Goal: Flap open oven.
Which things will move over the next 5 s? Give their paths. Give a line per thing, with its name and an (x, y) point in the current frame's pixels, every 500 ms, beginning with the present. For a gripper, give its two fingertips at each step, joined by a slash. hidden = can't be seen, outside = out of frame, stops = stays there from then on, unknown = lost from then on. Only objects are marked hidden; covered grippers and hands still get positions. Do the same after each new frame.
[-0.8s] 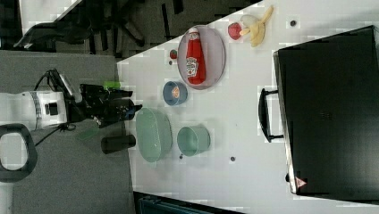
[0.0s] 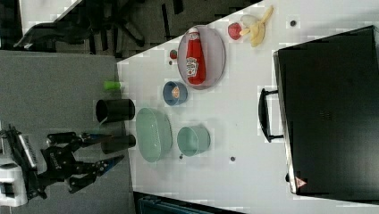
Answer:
blue oven door with black handle: (276, 115) (276, 115) (276, 115) (276, 115) (276, 115) (275, 115) (274, 114) (273, 114) (271, 113) (268, 113) (267, 112)
black robot gripper: (113, 137)/(124, 157) (137, 142)/(143, 153) (172, 143)/(176, 148) (224, 134)/(231, 138) (253, 126)/(258, 126) (268, 121)/(272, 119) (271, 120)/(275, 119) (273, 120)/(276, 118) (265, 121)/(268, 119) (258, 122)/(260, 121) (254, 119)/(257, 118)

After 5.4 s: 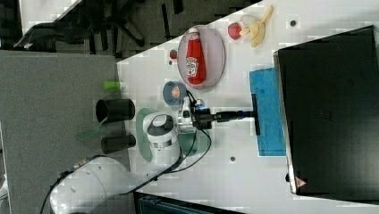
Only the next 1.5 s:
black robot gripper: (253, 115)/(256, 114) (213, 108)/(216, 106) (164, 120)/(170, 115) (129, 129)/(136, 121)

